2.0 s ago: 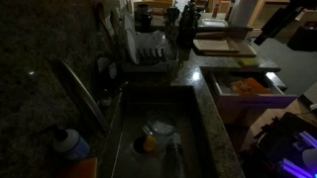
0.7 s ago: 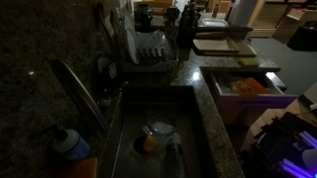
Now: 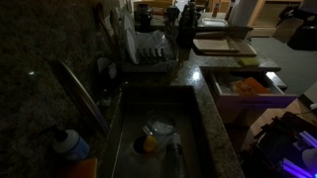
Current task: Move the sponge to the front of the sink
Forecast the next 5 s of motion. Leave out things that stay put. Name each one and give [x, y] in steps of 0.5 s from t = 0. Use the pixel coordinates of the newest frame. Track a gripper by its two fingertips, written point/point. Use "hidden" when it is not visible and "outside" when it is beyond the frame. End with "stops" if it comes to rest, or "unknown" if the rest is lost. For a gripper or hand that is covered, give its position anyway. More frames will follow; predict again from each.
gripper: [296, 30]/[279, 25] [295, 33]/[278, 27] [282, 42]/[269, 35] [270, 50]/[260, 43] [268, 55]/[258, 49] [260, 57]/[249, 51] [260, 58]/[251, 52] [259, 63]/[250, 58] [261, 63]/[252, 59] [262, 62]/[252, 58] [260, 65]/[251, 61]

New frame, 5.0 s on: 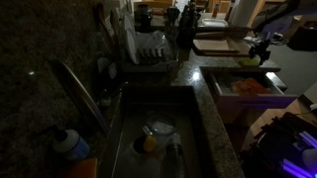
yellow sponge: [249, 62] [249, 62] [248, 61] [249, 57] [250, 52] [255, 54] [261, 58] [264, 64] [250, 83] [242, 105] [237, 111]
gripper: [260, 65]/[251, 61] [257, 64]/[251, 61] [255, 63]/[252, 61] [253, 58]/[250, 57] [259, 49]/[255, 49] [270, 48]/[266, 48] [270, 55]/[266, 55] [268, 56]/[264, 56] [248, 74]/[244, 75] [232, 99]/[229, 101] [229, 100]/[226, 103]

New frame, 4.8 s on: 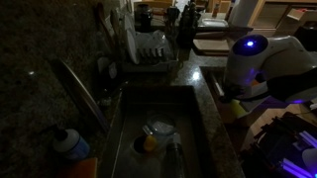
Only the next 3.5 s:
yellow sponge: [239, 110] [236, 113] [234, 120] [229, 118] [223, 116] [220, 114] [218, 113] [217, 113]
gripper: [230, 99]/[227, 101] [223, 104]/[221, 107] [220, 114]/[219, 117] [211, 114]/[210, 118] [206, 110]/[205, 115] [211, 101]/[206, 113] [212, 98]/[203, 110] [218, 88]/[205, 98]

